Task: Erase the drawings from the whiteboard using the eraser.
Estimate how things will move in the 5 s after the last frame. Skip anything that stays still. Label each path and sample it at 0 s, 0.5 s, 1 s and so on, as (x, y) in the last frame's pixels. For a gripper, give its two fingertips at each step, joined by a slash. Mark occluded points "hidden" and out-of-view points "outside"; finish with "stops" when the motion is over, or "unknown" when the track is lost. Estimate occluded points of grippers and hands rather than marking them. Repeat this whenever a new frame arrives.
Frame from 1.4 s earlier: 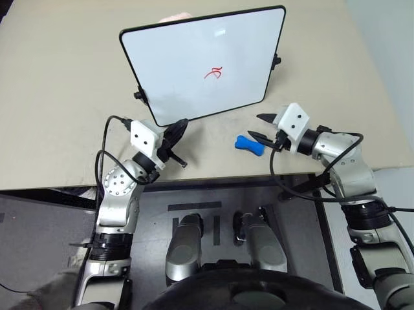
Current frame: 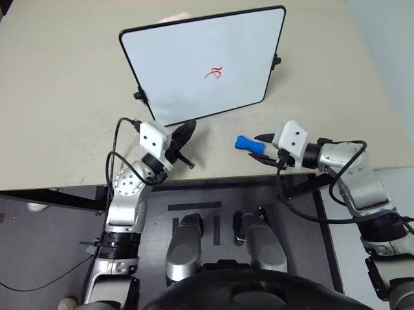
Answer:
blue bone-shaped eraser: (250, 145) (249, 145) (243, 98) (227, 82) (221, 72) (217, 70) (212, 70) (208, 71) (210, 81) (204, 77) (203, 72)
black-framed whiteboard: (204, 64) (204, 64) (201, 63) (196, 61) (193, 60) stops
right gripper: (254, 138)/(248, 154) (249, 142)/(246, 151) (243, 95)/(239, 102) (226, 78)/(224, 86) (220, 66)/(218, 75) (217, 64)/(214, 73) (213, 65)/(210, 74) (209, 66)/(206, 75) (211, 75)/(208, 84) (205, 72)/(202, 81) (205, 66)/(202, 76)

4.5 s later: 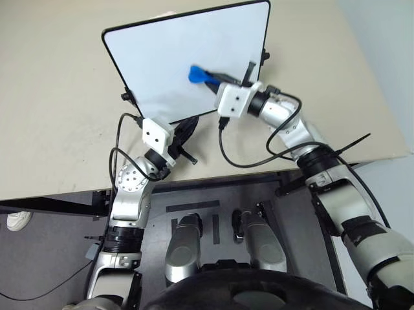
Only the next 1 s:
blue bone-shaped eraser: (204, 77) (203, 72) (212, 99)
right gripper: (205, 72)/(202, 81) (205, 66)/(202, 76) (212, 94)/(210, 102)

